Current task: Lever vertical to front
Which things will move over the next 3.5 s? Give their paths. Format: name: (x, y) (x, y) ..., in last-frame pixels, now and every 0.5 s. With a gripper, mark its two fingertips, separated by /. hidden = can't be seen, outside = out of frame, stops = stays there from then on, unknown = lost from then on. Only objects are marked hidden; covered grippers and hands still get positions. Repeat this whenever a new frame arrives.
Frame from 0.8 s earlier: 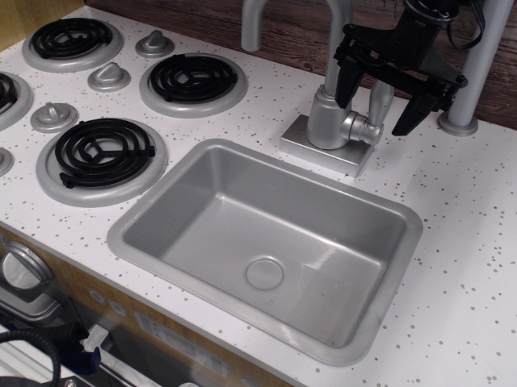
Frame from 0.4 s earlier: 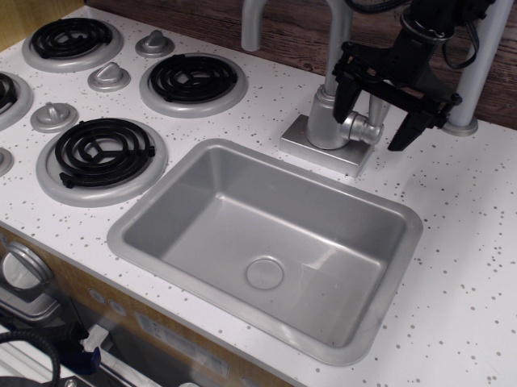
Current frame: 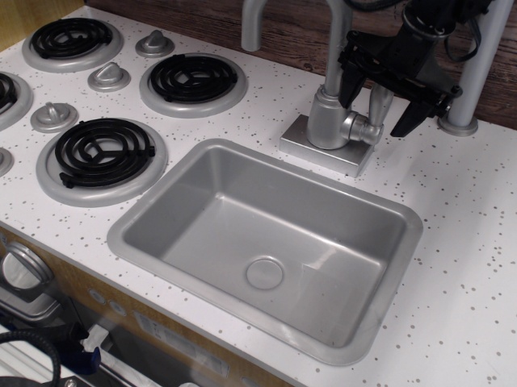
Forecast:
silver faucet lever: (377, 110) (377, 110) (377, 110) (376, 112) (370, 127) (367, 134) (365, 141) (364, 144)
black robot gripper: (346, 106)/(397, 135) (359, 87)/(409, 117) (365, 81)/(410, 110) (368, 89)/(395, 104) (355, 118)/(380, 129) (350, 136)/(375, 146) (347, 149)/(372, 158) (345, 155)/(372, 162)

